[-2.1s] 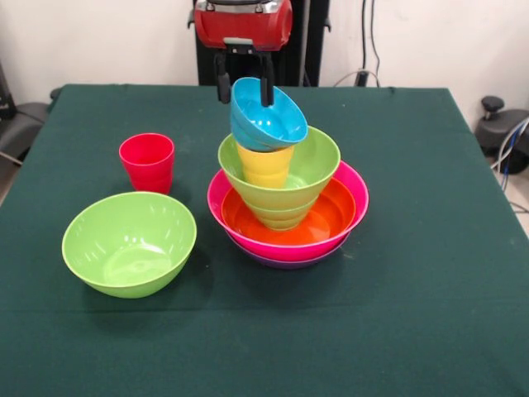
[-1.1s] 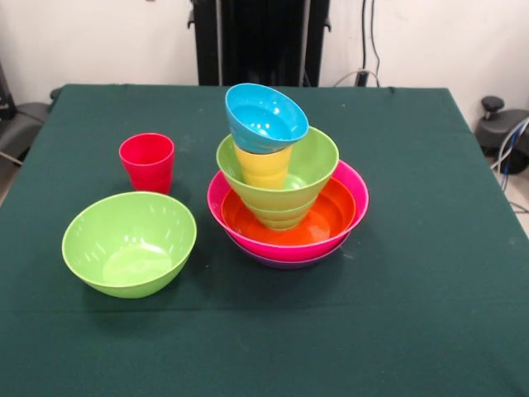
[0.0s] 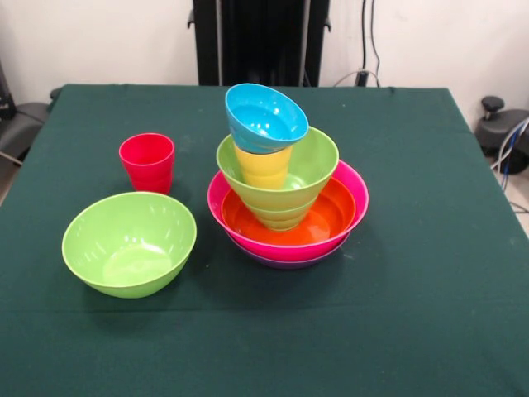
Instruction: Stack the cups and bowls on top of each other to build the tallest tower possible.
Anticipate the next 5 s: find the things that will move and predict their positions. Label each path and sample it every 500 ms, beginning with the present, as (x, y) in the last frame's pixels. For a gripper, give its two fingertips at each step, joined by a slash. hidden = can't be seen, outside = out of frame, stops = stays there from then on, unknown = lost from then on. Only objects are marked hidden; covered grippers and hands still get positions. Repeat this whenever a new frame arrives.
robot gripper: outside outside (121, 49)/(165, 50) (118, 76)/(160, 78) (107, 98)/(149, 98) (125, 125)/(166, 125) (142, 143)/(182, 142) (148, 151)/(188, 150) (149, 158)/(188, 158) (146, 164)/(185, 164) (138, 175)/(179, 175)

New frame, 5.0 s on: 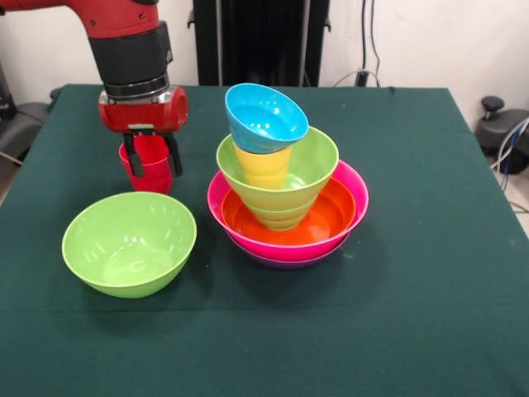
robot gripper: (138, 175)/(179, 175) (136, 178)/(176, 178) (104, 143)/(143, 143) (82, 114)/(122, 115) (107, 107)/(149, 108) (131, 111)/(172, 111) (143, 131)/(183, 130) (155, 144)/(192, 142) (158, 152)/(194, 150) (157, 158)/(193, 157) (156, 161)/(192, 160)

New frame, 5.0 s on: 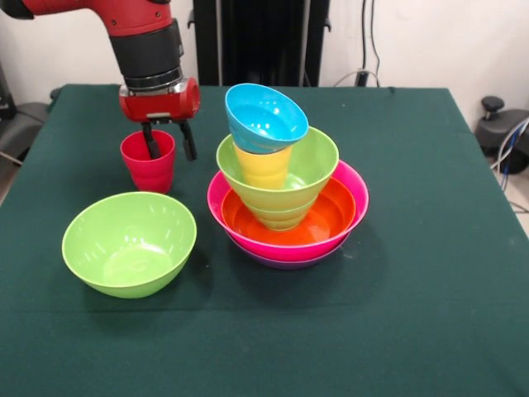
red cup: (149, 160) (149, 160) (149, 160) (141, 160) (130, 152) (117, 90) (108, 32) (122, 0) (158, 0) (190, 0) (224, 0)
robot gripper: (156, 161)/(192, 160) (158, 165)/(194, 163) (162, 166)/(189, 164) (157, 167)/(173, 165) (146, 156)/(159, 155) (134, 93)/(146, 91) (126, 42)/(136, 41) outside outside outside outside

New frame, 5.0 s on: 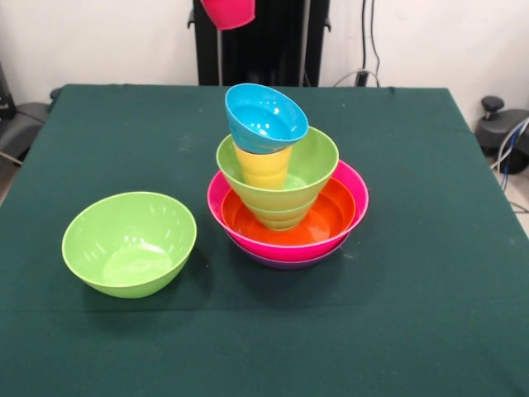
red cup: (224, 0) (222, 6) (213, 20) (219, 31) (222, 41) (224, 51) (222, 43) (210, 25) (203, 1) (246, 2) (283, 11)
robot gripper: outside (245, 3)/(255, 2) (236, 19)/(246, 18) (240, 33)/(251, 33) (242, 47)/(254, 46) (243, 57)/(256, 57) (241, 48)/(253, 47) (234, 34)/(245, 33) outside outside (313, 6)/(324, 5)

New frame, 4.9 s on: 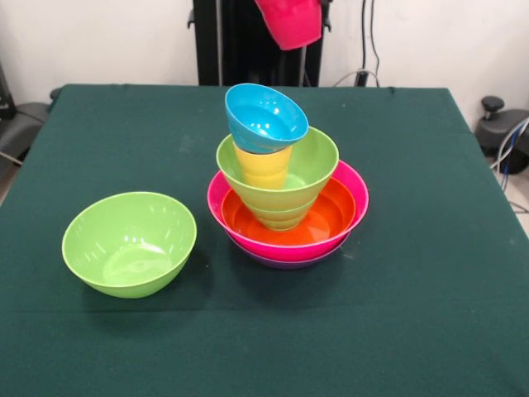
red cup: (286, 9) (272, 21) (263, 37) (267, 47) (260, 52) (253, 58) (242, 62) (237, 66) (235, 66) (238, 61) (240, 51)
robot gripper: (316, 3)/(326, 3) (302, 17)/(312, 16) (292, 35)/(303, 34) (297, 48)/(308, 47) (288, 57)/(300, 56) (279, 64)/(291, 63) (268, 68)/(281, 68) (262, 71)/(275, 70) (261, 71)/(274, 71) (265, 67)/(278, 66) (268, 58)/(280, 57)

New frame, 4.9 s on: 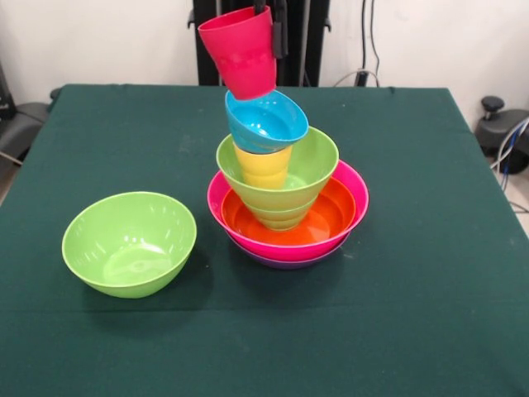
red cup: (240, 52) (241, 49) (238, 50) (238, 68) (236, 82) (233, 82) (237, 86) (246, 103) (246, 100) (240, 93) (235, 121)
small blue bowl: (265, 118) (265, 118) (265, 118) (265, 119) (264, 120) (261, 120) (259, 119) (253, 119) (249, 116) (245, 104) (218, 82)
robot gripper: (268, 59)/(280, 58) (269, 55)/(281, 55) (265, 57)/(279, 56) (264, 75)/(277, 74) (260, 88)/(274, 87) (255, 89)/(269, 88) (256, 87)/(276, 87) (254, 86)/(296, 87) (251, 84)/(294, 85) (227, 53)/(272, 56) outside

